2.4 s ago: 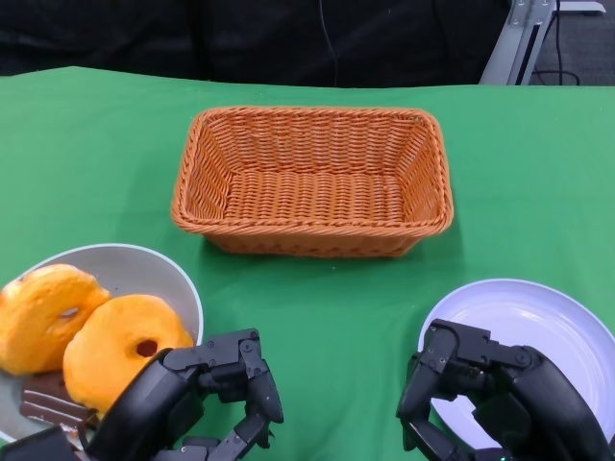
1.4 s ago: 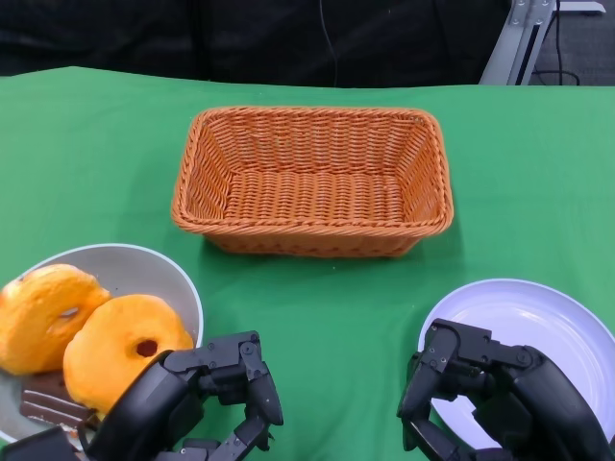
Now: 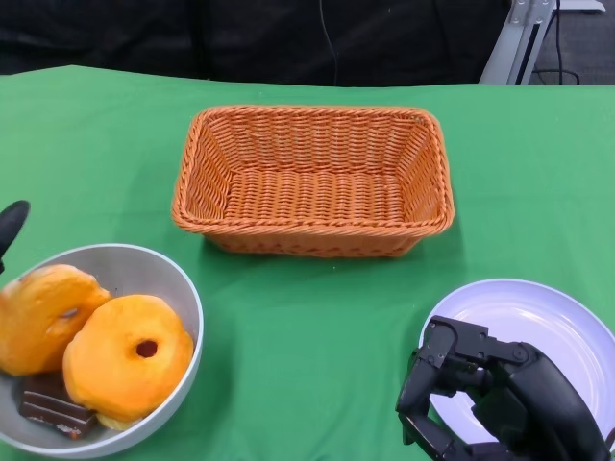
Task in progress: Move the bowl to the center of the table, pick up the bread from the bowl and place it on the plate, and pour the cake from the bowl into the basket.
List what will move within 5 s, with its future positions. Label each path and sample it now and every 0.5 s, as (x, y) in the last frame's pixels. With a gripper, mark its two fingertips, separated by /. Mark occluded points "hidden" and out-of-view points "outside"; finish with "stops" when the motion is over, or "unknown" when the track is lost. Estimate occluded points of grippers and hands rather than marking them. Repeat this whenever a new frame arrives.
grey bowl: (85, 351) (85, 351) (85, 351) (91, 349) (116, 348) (154, 351) (209, 353) (263, 356) (299, 358) (294, 358) (292, 357)
ring-shaped bread with orange stripes: (128, 355) (128, 355) (129, 355) (135, 354) (161, 350) (197, 353) (249, 355) (301, 356) (336, 359) (331, 358) (330, 357)
ring-shaped golden bread: (50, 320) (50, 320) (57, 319) (70, 317) (91, 320) (121, 325) (170, 331) (201, 335) (233, 336) stops
chocolate cake slice: (59, 405) (59, 405) (59, 405) (65, 405) (91, 407) (125, 410) (180, 417) (236, 420) (271, 422) (266, 418) (264, 417)
yellow cake slice: (120, 398) (120, 398) (121, 398) (127, 396) (153, 393) (188, 395) (240, 397) (293, 397) (328, 399) (324, 398) (323, 398)
magenta striped cake slice: hidden hidden hidden hidden hidden hidden hidden (245, 366) (281, 370) stops
pink cake slice with cherry: hidden hidden hidden hidden hidden hidden hidden (284, 338) (316, 340) hidden hidden
left black robot gripper: (0, 269)/(27, 204) outside outside (30, 271)/(11, 269) (62, 276)/(39, 275) (91, 278)/(72, 280) (131, 281)/(115, 286) (169, 285)/(152, 297) (199, 287)/(183, 290) (189, 278)/(174, 243) (171, 271)/(170, 232)

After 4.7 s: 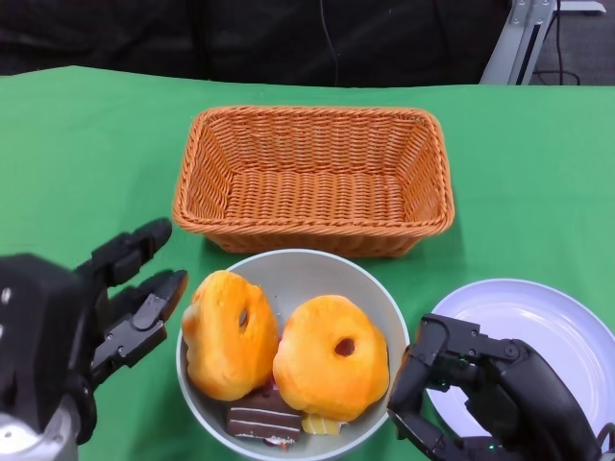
left black robot gripper: (184, 274)/(170, 225) (163, 270)/(170, 237) (148, 263)/(165, 243) (143, 256)/(159, 243) (142, 254)/(157, 241) (144, 254)/(158, 241) (148, 258)/(162, 244) (150, 260)/(164, 247) (152, 262)/(165, 249) (155, 263)/(169, 250) (159, 264)/(173, 252)
right black robot gripper: (397, 413)/(391, 408) (407, 416)/(401, 410) (402, 419)/(380, 382) (382, 416)/(345, 338) (355, 402)/(319, 300) (336, 390)/(303, 284) (318, 397)/(285, 287) (313, 410)/(277, 293) (313, 421)/(274, 302) (313, 419)/(273, 308) (305, 409)/(269, 308)

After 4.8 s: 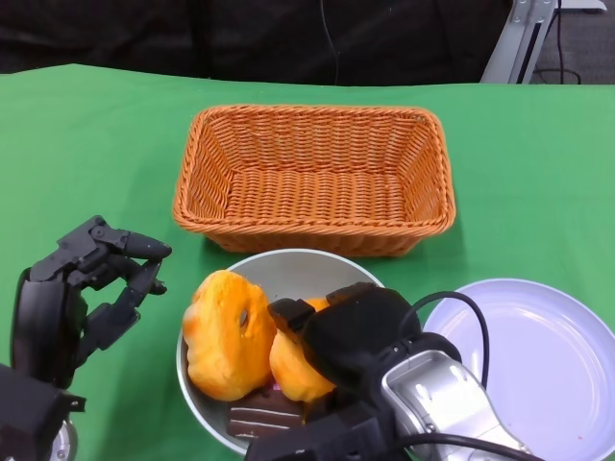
ring-shaped bread with orange stripes: (327, 352) (325, 348) (322, 343) (323, 327) (327, 306) (366, 282) (439, 322) (492, 365) (527, 382) (541, 389) (541, 389)
right black robot gripper: (307, 413)/(269, 308) (301, 403)/(270, 308) (294, 394)/(269, 309) (296, 378)/(271, 299) (302, 360)/(276, 279) (341, 328)/(316, 253) (429, 311)/(402, 269) (484, 323)/(457, 300) (506, 343)/(481, 323) (506, 353)/(482, 334) (466, 360)/(437, 315)

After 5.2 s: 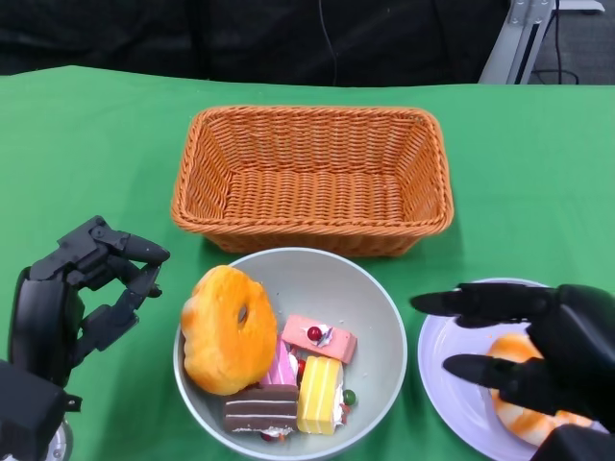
ring-shaped golden bread: (229, 330) (229, 330) (229, 330) (229, 330) (229, 330) (228, 330) (227, 328) (226, 327) (224, 326) (223, 325) (221, 318)
yellow cake slice: (321, 395) (321, 395) (321, 395) (321, 395) (321, 395) (321, 395) hidden hidden hidden (313, 389) (312, 386)
left black robot gripper: (157, 267)/(170, 255) (157, 268)/(171, 256) (156, 266)/(170, 255) (153, 261)/(166, 249) (146, 252)/(160, 240) (136, 250)/(149, 238) (118, 244)/(131, 231) (111, 242)/(126, 230) (106, 241)/(123, 230) stops
right black robot gripper: (443, 364)/(410, 302) (364, 379)/(332, 294) (304, 387)/(274, 285) (272, 387)/(247, 272) (247, 395)/(226, 257) (229, 401)/(212, 263) (225, 397)/(209, 265) (224, 393)/(208, 270) (224, 387)/(207, 277) (225, 382)/(206, 283) (224, 373)/(205, 279)

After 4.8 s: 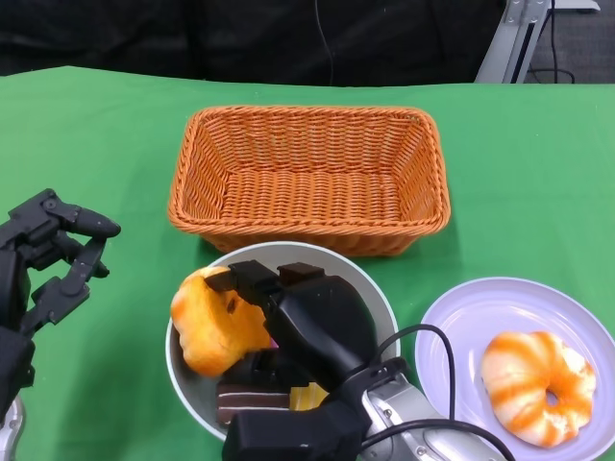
ring-shaped golden bread: (221, 320) (220, 316) (220, 317) (224, 319) (227, 321) (228, 322) (237, 349) (240, 357) (236, 345) (237, 358) (237, 358)
yellow cake slice: (312, 387) (311, 385) (309, 381) (311, 379) stops
right black robot gripper: (225, 376)/(205, 280) (224, 370)/(205, 278) (232, 371)/(206, 303) (241, 369)/(214, 306) (250, 367)/(222, 309) (249, 361)/(222, 309) (258, 348)/(232, 311) (283, 369)/(251, 328) (296, 405)/(260, 321) (281, 410)/(247, 301) (272, 406)/(239, 304)

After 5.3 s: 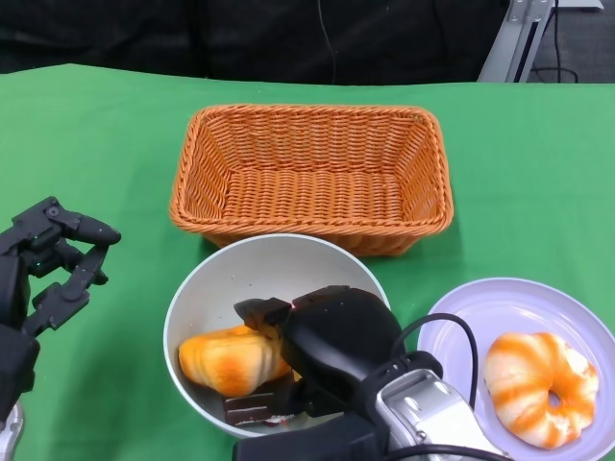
grey bowl: (279, 339) (278, 339) (270, 355) (267, 366) stops
ring-shaped golden bread: (237, 358) (236, 357) (233, 355) (240, 342) (258, 323) (271, 294) (293, 267) (355, 261) (446, 271) (519, 289) (539, 307)
chocolate cake slice: (260, 400) (259, 402) (244, 417) (233, 424) (230, 414) (227, 409) stops
yellow cake slice: (312, 375) hidden hidden hidden (293, 411) stops
left black robot gripper: (105, 247)/(121, 237) (107, 247)/(124, 237) (108, 238)/(125, 228) (109, 233)/(127, 224) (111, 234)/(128, 226) (111, 237)/(128, 229) (110, 241)/(127, 233) (107, 245)/(123, 236) (100, 245)/(117, 237) (92, 245)/(109, 236) (86, 244)/(103, 234)
right black robot gripper: (267, 404)/(234, 306) (254, 396)/(229, 309) (255, 381)/(225, 317) (269, 366)/(231, 309) (287, 351)/(248, 291) (298, 325)/(260, 264) (323, 304)/(281, 235) (389, 306)/(340, 226) (479, 319)/(430, 237) (550, 334)/(504, 258) (571, 349)/(525, 280)

